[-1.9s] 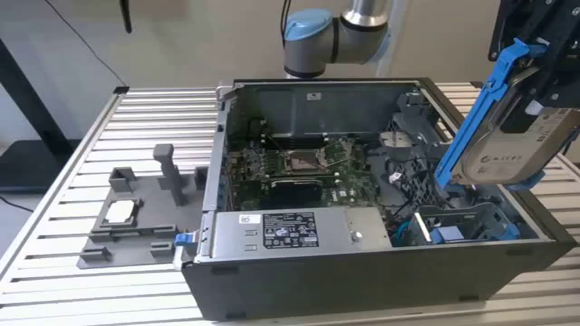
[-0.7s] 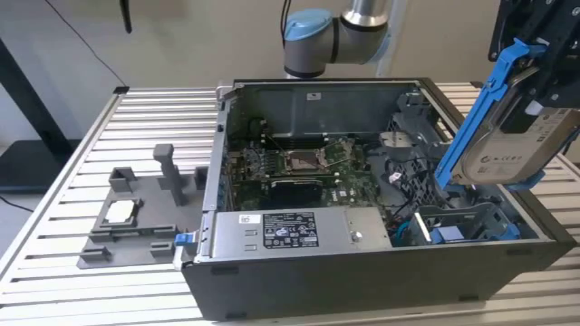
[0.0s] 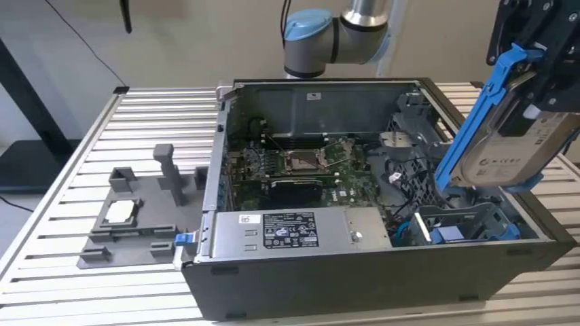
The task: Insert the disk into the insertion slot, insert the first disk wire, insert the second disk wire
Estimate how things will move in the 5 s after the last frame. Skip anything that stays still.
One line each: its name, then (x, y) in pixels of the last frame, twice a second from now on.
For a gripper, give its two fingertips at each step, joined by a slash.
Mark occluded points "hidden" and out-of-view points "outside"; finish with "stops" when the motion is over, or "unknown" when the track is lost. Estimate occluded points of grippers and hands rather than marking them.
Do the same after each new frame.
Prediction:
hard disk in blue caddy: (521, 126) (518, 132) (515, 137) (512, 144) (509, 150) (507, 155) (504, 159) (502, 163) (499, 167) (496, 171) (493, 174)
gripper: (494, 119)/(508, 133) (490, 126)/(504, 140) (488, 130)/(501, 144) (485, 136)/(498, 151) (482, 143)/(495, 157) (481, 148)/(494, 162) (480, 151)/(492, 166) (476, 157)/(489, 171) (473, 160)/(485, 175) (471, 162)/(483, 177) (470, 163)/(481, 178)

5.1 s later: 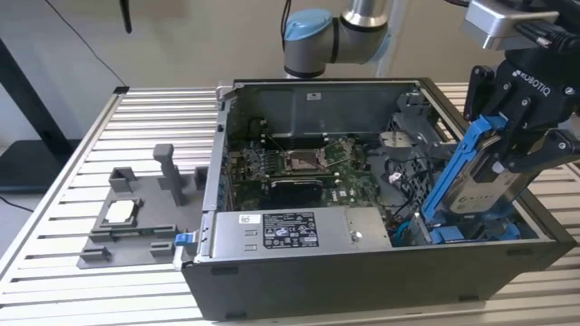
hard disk in blue caddy: (493, 175) (491, 177) (489, 180) (487, 184) (483, 189) (479, 194) (475, 200) (473, 204) (472, 205) (468, 211) (459, 223)
gripper: (469, 164)/(481, 178) (468, 166)/(479, 181) (467, 168)/(478, 183) (465, 172)/(475, 186) (462, 177)/(472, 192) (459, 182)/(468, 197) (456, 187)/(465, 201) (453, 191)/(462, 206) stops

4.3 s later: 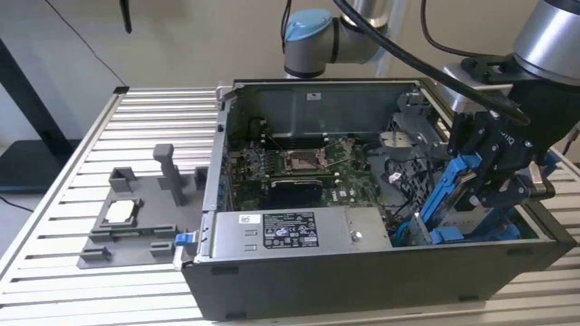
hard disk in blue caddy: (471, 206) (463, 218) (454, 230) (446, 243) stops
gripper: (452, 192)/(461, 207) (452, 192)/(461, 207) (451, 190)/(463, 210) (451, 190)/(463, 210) (451, 190)/(463, 210) (452, 187)/(465, 207) (456, 182)/(468, 202) (459, 176)/(472, 196) (464, 173)/(478, 193) (469, 170)/(483, 189) (472, 166)/(485, 185)

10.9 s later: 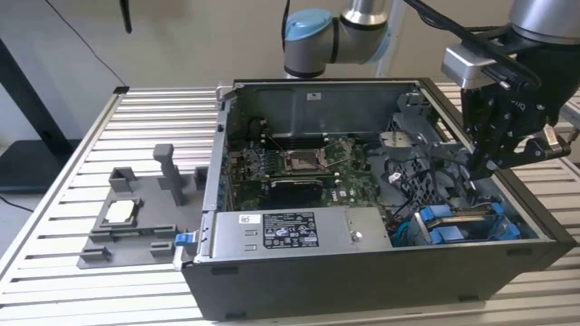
gripper: (474, 170)/(479, 175) (475, 174)/(479, 179) (473, 178)/(478, 184) (473, 182)/(478, 187) (475, 184)/(479, 190) (476, 186)/(480, 191) (476, 188)/(481, 193) (479, 190)/(483, 195) (481, 191)/(485, 197) stops

